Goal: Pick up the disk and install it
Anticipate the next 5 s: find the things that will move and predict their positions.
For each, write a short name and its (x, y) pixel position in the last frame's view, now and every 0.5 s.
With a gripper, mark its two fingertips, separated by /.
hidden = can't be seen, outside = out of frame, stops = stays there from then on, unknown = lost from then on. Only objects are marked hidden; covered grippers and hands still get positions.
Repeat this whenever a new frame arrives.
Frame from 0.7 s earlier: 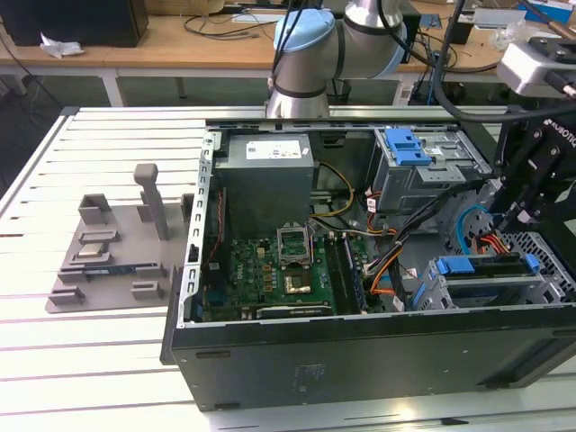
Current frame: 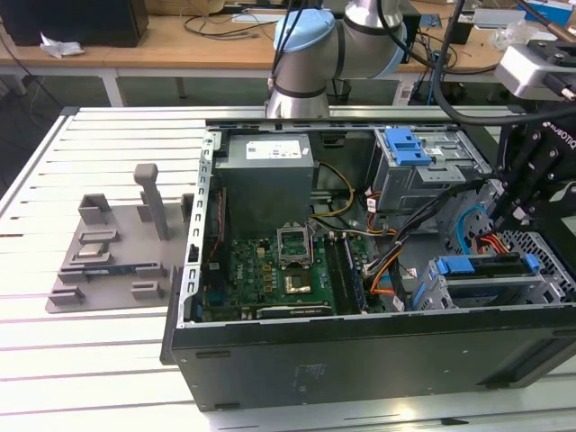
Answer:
blue SATA cable: (470, 225) (470, 227) (470, 230) (469, 233) stops
black robot gripper: (491, 217)/(496, 228) (491, 221)/(495, 230) (488, 230)/(492, 238) (484, 241)/(488, 249) (483, 246)/(487, 254) stops

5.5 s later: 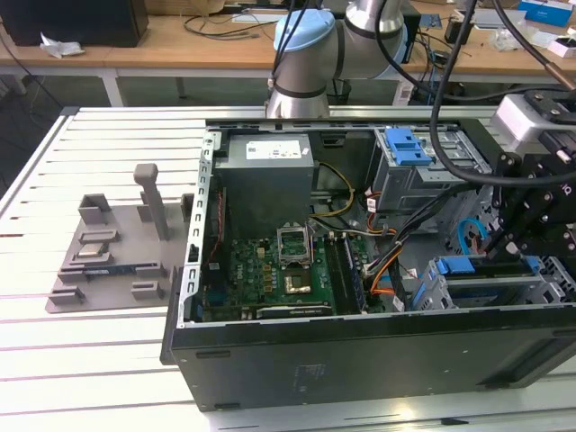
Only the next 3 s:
black robot gripper: (484, 250)/(488, 258) (484, 251)/(488, 260) (484, 253)/(488, 262) (484, 253)/(488, 262) (490, 243)/(497, 254) (498, 231)/(506, 242) (505, 222)/(512, 232)

